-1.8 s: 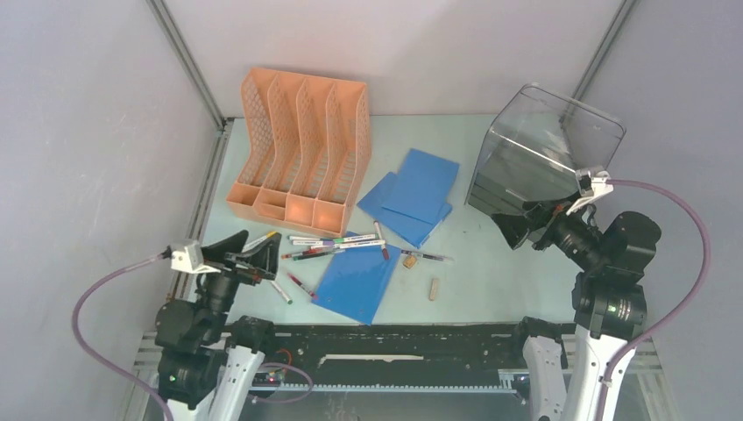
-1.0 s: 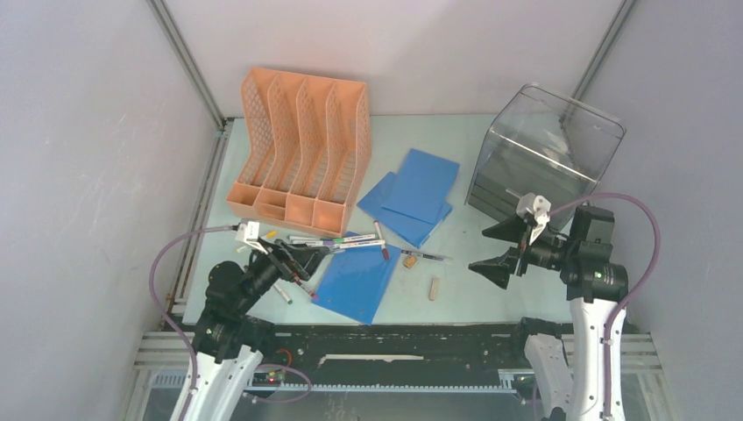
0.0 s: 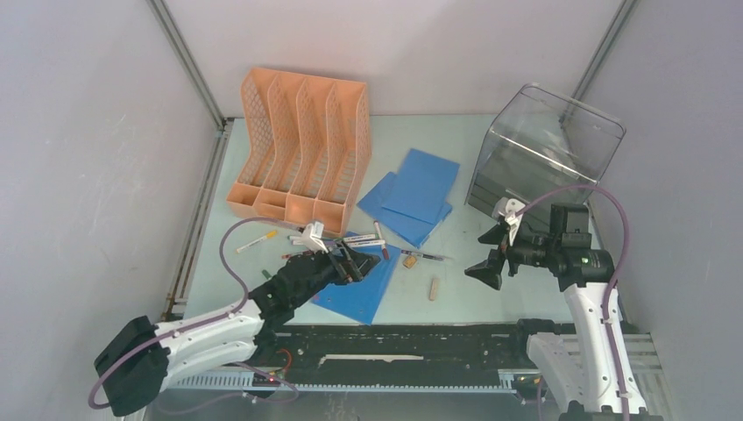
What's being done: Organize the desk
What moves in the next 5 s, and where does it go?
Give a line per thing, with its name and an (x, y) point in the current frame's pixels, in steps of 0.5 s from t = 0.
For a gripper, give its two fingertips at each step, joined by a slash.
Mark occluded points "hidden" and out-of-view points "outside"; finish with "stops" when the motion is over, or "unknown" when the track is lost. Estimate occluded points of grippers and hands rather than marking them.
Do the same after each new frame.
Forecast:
blue plastic folder: (356, 277) (356, 277) (356, 277) (356, 277) (356, 277) (358, 275) (361, 273) (366, 271) (374, 268) (382, 270) (389, 271)
white marker with brown cap: (381, 240) (381, 240) (381, 240) (381, 240) (381, 240) (381, 240) (381, 240) (381, 236) (382, 229) (379, 224) (378, 223)
robot's left gripper: (359, 260)/(378, 257) (376, 258)/(397, 256) (363, 284)/(392, 293) (363, 290)/(385, 303) (371, 299)/(384, 309) (368, 303)/(375, 309) (369, 302)/(374, 306) (373, 300)/(373, 300) (377, 291)/(377, 291) (388, 291)/(388, 291) (396, 291)/(396, 291)
robot's right gripper: (466, 269)/(477, 240) (463, 272)/(474, 243) (461, 275)/(471, 245) (462, 274)/(473, 244) (463, 274)/(473, 244) (463, 274)/(474, 244) (462, 275)/(473, 244) (461, 276)/(471, 245) (452, 273)/(461, 247) (430, 244)/(447, 241) (419, 243)/(439, 249)

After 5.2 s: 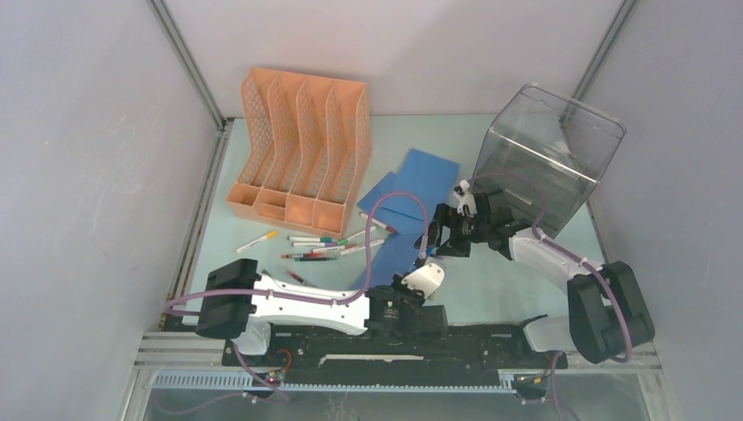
blue plastic folder: (391, 271) (397, 269) (399, 267) (406, 259) (434, 231) (449, 223) (453, 225) (453, 225) (451, 224) (447, 229) (444, 228)
robot's left gripper: (397, 292)/(397, 292) (405, 293)/(405, 293) (408, 295)/(412, 298) (389, 291)/(414, 307) (375, 267)/(394, 282) (385, 257)/(398, 273) (394, 259)/(405, 274) (398, 261)/(409, 274) (395, 259)/(407, 268) (420, 249)/(426, 252) (420, 249)/(421, 251)
robot's right gripper: (416, 245)/(435, 252) (414, 248)/(423, 252) (417, 249)/(417, 249) (425, 235)/(425, 235) (460, 210)/(460, 210) (479, 203)/(479, 203) (481, 206)/(481, 206) (484, 206)/(484, 206) (482, 205)/(482, 205) (476, 208)/(476, 208) (474, 208)/(474, 207)

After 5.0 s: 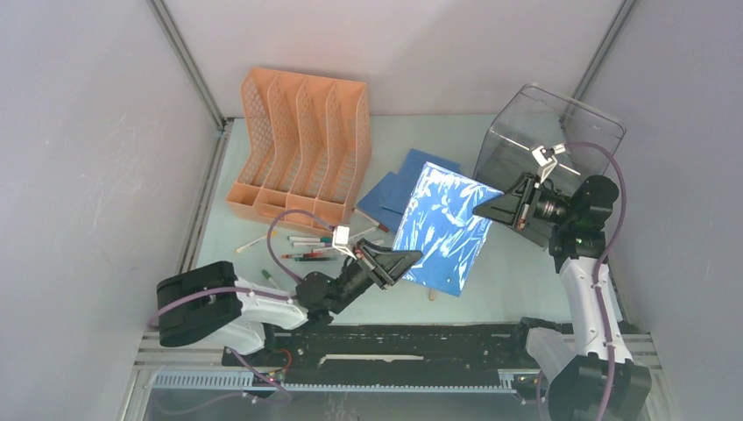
blue plastic folder: (443, 228) (403, 222) (355, 199) (317, 174) (280, 156) (251, 146) (249, 141) (253, 132) (259, 132) (260, 144) (260, 148)
robot's left gripper: (420, 250)/(420, 251) (381, 246)/(382, 247) (331, 224)/(333, 225) (307, 200)/(310, 200) (271, 179)/(275, 179) (245, 167)/(249, 167) (242, 160)/(246, 160) (244, 140)/(248, 141) (252, 138)/(256, 139) (255, 144)/(258, 145) (256, 146)/(259, 147)
robot's right gripper: (474, 208)/(474, 207) (468, 220)/(470, 208) (468, 221)/(470, 208) stops

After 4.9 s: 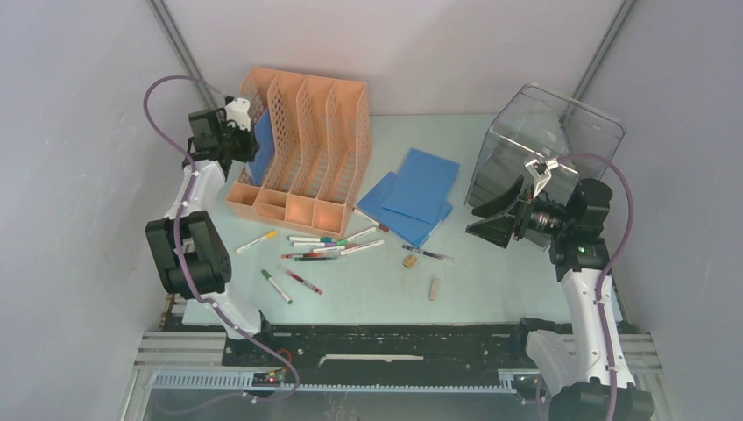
robot's left gripper: (255, 145)/(259, 146) (245, 143)/(262, 145) (206, 130)/(238, 119) (245, 153)/(263, 135) (307, 196)/(325, 189) (358, 235)/(376, 226) (394, 239)/(410, 228) (406, 240)/(416, 231) stops

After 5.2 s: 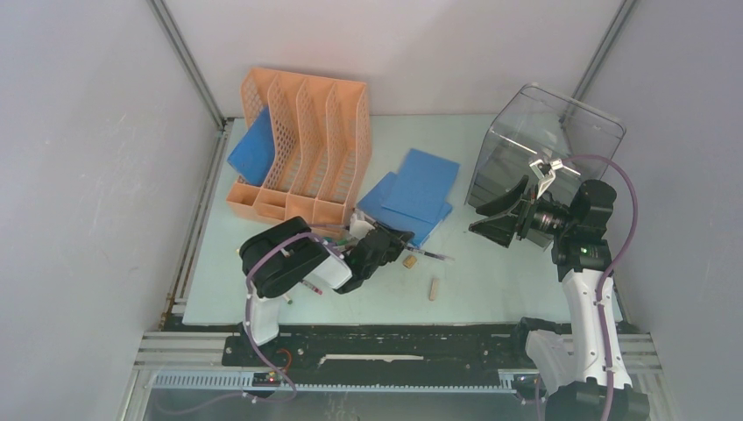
blue plastic folder: (404, 209) (404, 209) (404, 209) (401, 214) (398, 223) (396, 231) (397, 230) (396, 227) (394, 231) (391, 241) (382, 249)
robot's left gripper: (411, 236)/(412, 233) (411, 235)/(413, 231) (413, 228)/(413, 228) (408, 231)/(408, 231) (403, 241)/(403, 241) (399, 247)/(399, 247) (395, 254)/(395, 254) (391, 249)/(391, 249) (385, 247)/(385, 247) (375, 247)/(375, 247) (368, 255)/(368, 255)

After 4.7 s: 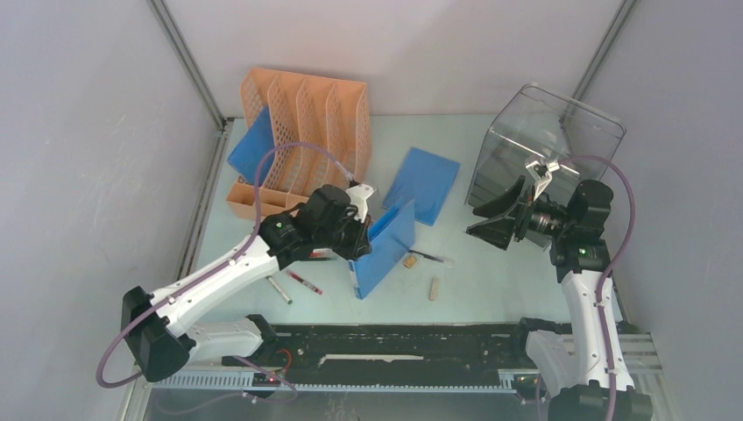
blue plastic folder: (383, 248) (381, 250) (377, 247) (374, 248) (373, 249) (372, 249) (368, 250) (390, 277) (411, 295) (417, 286) (420, 282)
robot's left gripper: (371, 250)/(371, 250) (364, 260)/(364, 260) (361, 256)/(361, 256) (357, 262)/(357, 262) (357, 264)/(357, 264) (357, 265)/(357, 265) (355, 260)/(355, 260) (348, 244)/(366, 271) (353, 247)/(371, 282) (373, 264)/(385, 301) (381, 267)/(390, 300)
robot's right gripper: (468, 227)/(473, 210) (464, 231)/(469, 212) (441, 254)/(444, 224) (424, 253)/(416, 218) (406, 246)/(394, 218) (400, 241)/(394, 228) (395, 233)/(395, 233) (413, 241)/(413, 241) (450, 267)/(450, 267) (460, 266)/(460, 266) (459, 270)/(459, 270)

